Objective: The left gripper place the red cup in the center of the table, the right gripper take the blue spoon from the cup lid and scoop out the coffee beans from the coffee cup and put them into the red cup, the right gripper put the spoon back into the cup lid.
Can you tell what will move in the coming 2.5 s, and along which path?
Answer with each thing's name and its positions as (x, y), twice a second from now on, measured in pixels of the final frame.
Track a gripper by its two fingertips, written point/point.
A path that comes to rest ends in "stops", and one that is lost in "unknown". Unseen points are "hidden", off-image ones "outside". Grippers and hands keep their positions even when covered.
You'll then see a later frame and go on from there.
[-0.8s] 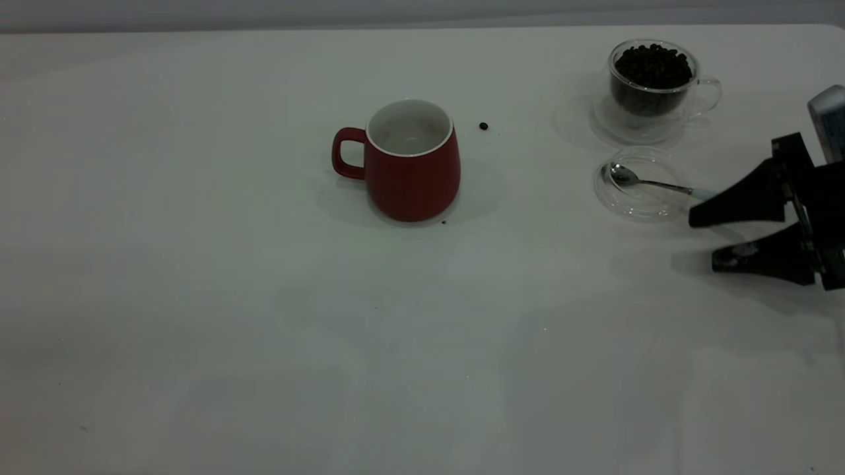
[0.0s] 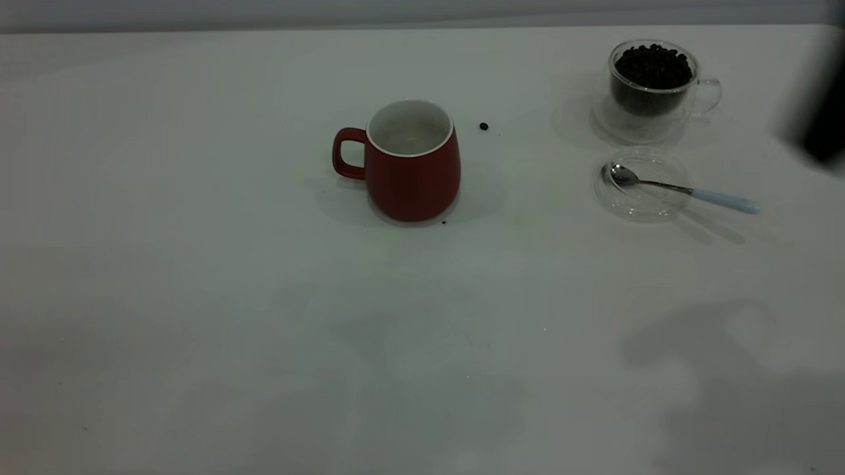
robot's right gripper: (820, 132)/outside outside outside outside outside outside

